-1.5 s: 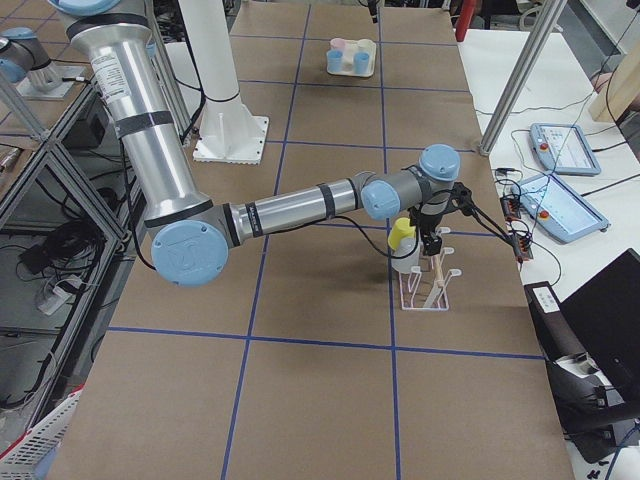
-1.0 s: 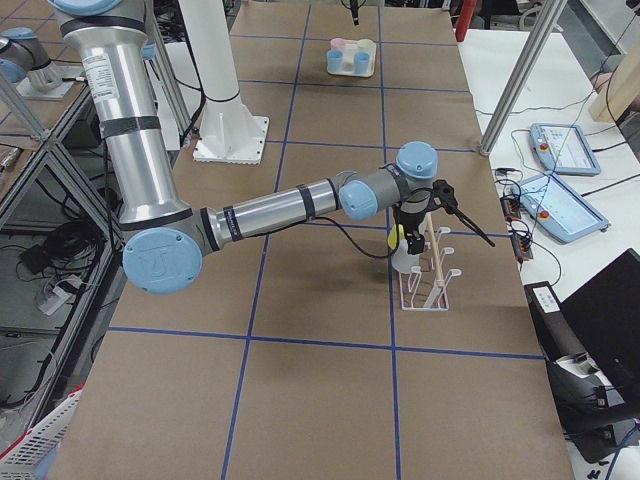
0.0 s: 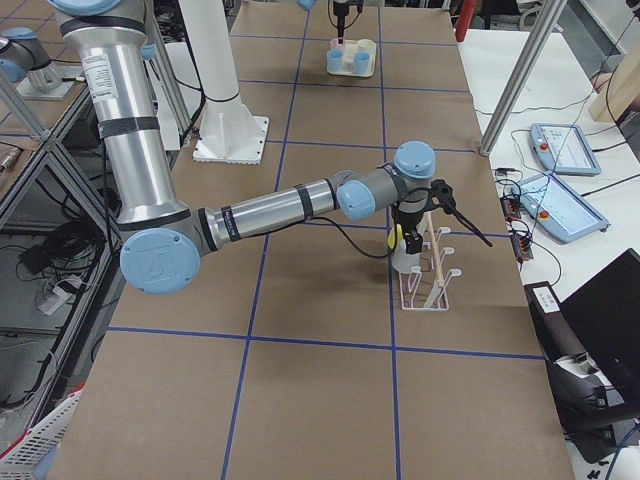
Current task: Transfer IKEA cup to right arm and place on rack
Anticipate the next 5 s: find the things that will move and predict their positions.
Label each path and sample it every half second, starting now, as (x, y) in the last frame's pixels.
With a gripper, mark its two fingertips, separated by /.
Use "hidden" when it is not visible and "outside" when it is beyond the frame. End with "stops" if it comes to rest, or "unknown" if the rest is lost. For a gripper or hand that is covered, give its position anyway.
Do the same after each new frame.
pink cup: (338, 47) (340, 41) (343, 35) (345, 28) (361, 40) (360, 61) (357, 61) (354, 51) (346, 52) (340, 52) (335, 51)
robot's left gripper: (341, 35)/(340, 43) (338, 41)/(337, 43) (331, 26)/(331, 26) (344, 20)/(344, 20) (359, 32)/(359, 32) (355, 58)/(355, 57) (353, 64)/(354, 64) (347, 58)/(347, 57) (340, 58)/(340, 57) (331, 60)/(331, 59) (327, 59)/(327, 58)
robot's right gripper: (397, 224)/(409, 251) (397, 224)/(409, 251) (397, 223)/(409, 250) (399, 203)/(410, 230) (395, 162)/(400, 189) (385, 123)/(384, 154) (368, 92)/(366, 123) (352, 68)/(349, 98) (343, 52)/(341, 81) stops

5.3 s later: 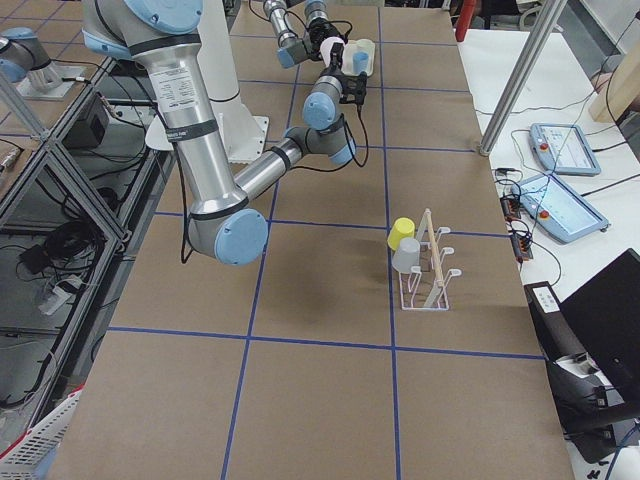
pink cup: (332, 51) (330, 52) (330, 52) (330, 52) (332, 54) (339, 59) (345, 64) hidden hidden hidden (405, 271)
robot's left gripper: (326, 58)/(326, 58) (324, 59)/(324, 59) (324, 59)/(324, 59) (324, 60)/(324, 60) (324, 61)/(325, 59) (321, 64)/(335, 47) (334, 68)/(345, 51) (359, 65)/(371, 48) (372, 60)/(382, 48) (376, 56)/(386, 45) (376, 56)/(386, 45)
robot's right gripper: (341, 49)/(339, 77) (339, 48)/(337, 77) (339, 48)/(337, 75) (338, 47)/(336, 74) (338, 50)/(336, 71) (339, 50)/(337, 71) (359, 66)/(358, 88) (388, 119)/(388, 142) (407, 182)/(409, 206) (413, 236)/(420, 259) (414, 254)/(421, 276)

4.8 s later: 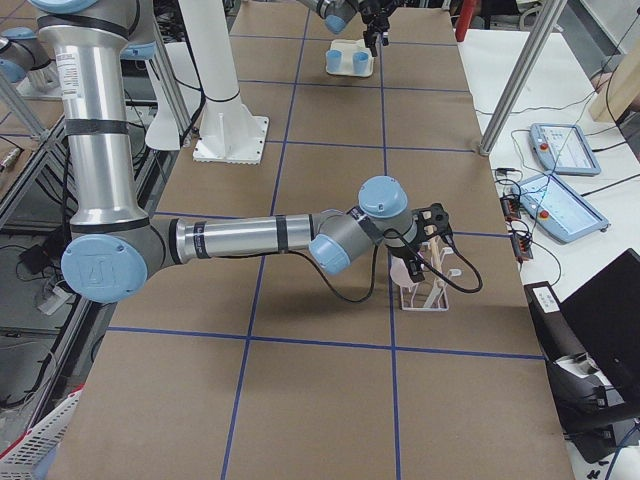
pink cup: (404, 271) (407, 272) (410, 273) (412, 277) (411, 280) stops
robot's left gripper: (376, 56)/(386, 45) (376, 56)/(386, 45) (375, 55)/(385, 45) (375, 54)/(385, 43) (375, 54)/(385, 43) (378, 45)/(384, 38) (380, 32)/(381, 31) (380, 22)/(380, 28) (375, 26)/(375, 34) (370, 32)/(370, 39) (367, 34)/(367, 42)
robot's right gripper: (412, 251)/(420, 273) (415, 254)/(423, 276) (418, 252)/(426, 274) (420, 259)/(428, 280) (419, 254)/(430, 282) (419, 249)/(431, 277) (419, 248)/(431, 276) (418, 248)/(430, 276) (416, 248)/(428, 276) (414, 244)/(425, 271) (412, 242)/(424, 270)

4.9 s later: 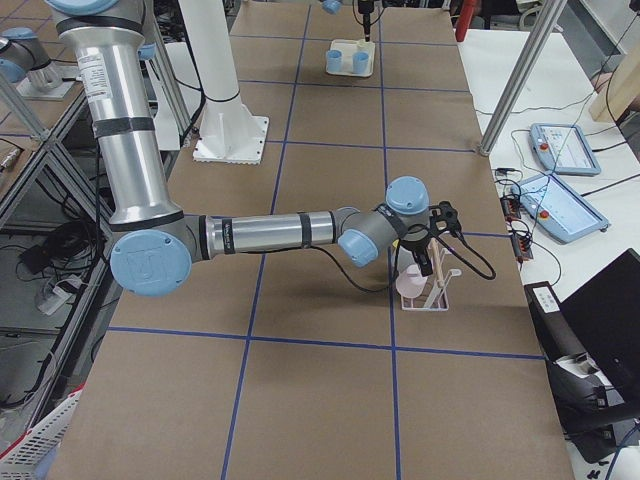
cream cup: (366, 49) (366, 49) (366, 49) (367, 46) (372, 35) (377, 28) (377, 35) (365, 50) (354, 50) (345, 46) (337, 42)
robot's left gripper: (367, 34)/(368, 41) (365, 39)/(365, 44) (364, 43)/(364, 45) (364, 40)/(364, 40) (367, 25)/(367, 25) (376, 20)/(376, 20) (374, 31)/(374, 31) (360, 55)/(360, 55) (348, 59)/(348, 59) (341, 54)/(342, 53) (332, 53)/(332, 52)
robot's right gripper: (412, 242)/(424, 270) (412, 242)/(424, 270) (411, 241)/(423, 269) (415, 229)/(427, 257) (428, 191)/(436, 220) (418, 143)/(419, 172) (386, 111)/(384, 139) (364, 80)/(362, 109) (354, 54)/(348, 83) (345, 43)/(340, 72) (342, 38)/(338, 66)

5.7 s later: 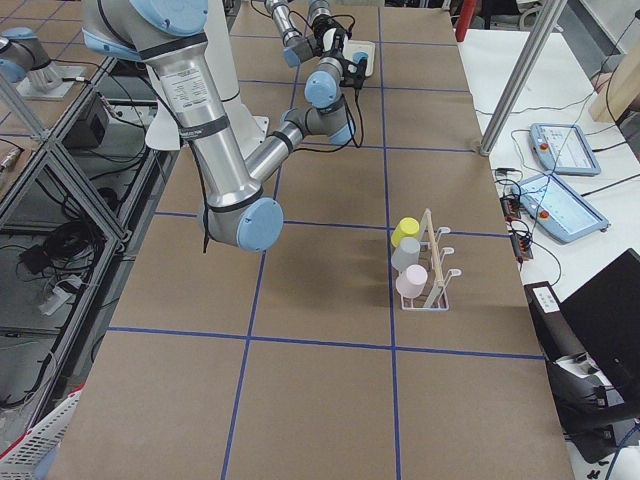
cream cup: (334, 41) (335, 41) hidden hidden hidden (440, 149) (445, 184) (450, 208) (448, 219) (447, 230) (445, 237)
robot's left gripper: (330, 51)/(330, 51) (328, 55)/(334, 45) (340, 55)/(353, 33) (355, 53)/(365, 33) (372, 51)/(379, 40) (383, 40)/(388, 36) stops
robot's right gripper: (341, 35)/(337, 61) (340, 37)/(337, 57) (349, 38)/(346, 58) (386, 68)/(384, 89) (426, 112)/(427, 134) (446, 143)/(451, 165) (447, 179)/(456, 199) (454, 195)/(463, 214) (450, 208)/(459, 226) (447, 214)/(456, 233) (444, 211)/(456, 235)

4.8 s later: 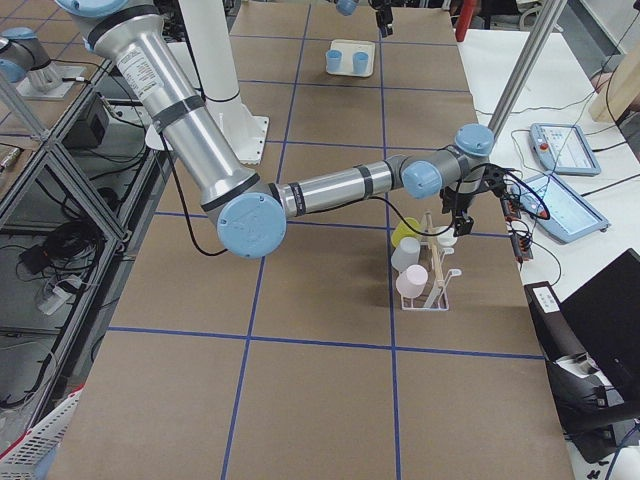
light blue cup: (334, 61) (334, 61) (334, 61) (334, 61) (334, 61) (335, 60) (340, 60) (346, 61) (353, 60) (358, 55) (362, 51)
robot's left gripper: (385, 37)/(390, 35) (377, 37)/(381, 37) (356, 42)/(360, 44) (341, 43)/(345, 47) (334, 49)/(337, 56) (333, 53)/(334, 56) (332, 51)/(332, 52) (339, 51)/(339, 52) (350, 57)/(350, 57) (352, 60)/(352, 59) (360, 58)/(361, 57)
robot's right gripper: (445, 214)/(455, 234) (445, 207)/(457, 231) (445, 200)/(457, 224) (444, 198)/(456, 223) (443, 200)/(455, 225) (443, 194)/(455, 218) (421, 187)/(433, 212) (396, 172)/(403, 199) (378, 144)/(380, 171) (362, 112)/(362, 139) (352, 76)/(351, 104)

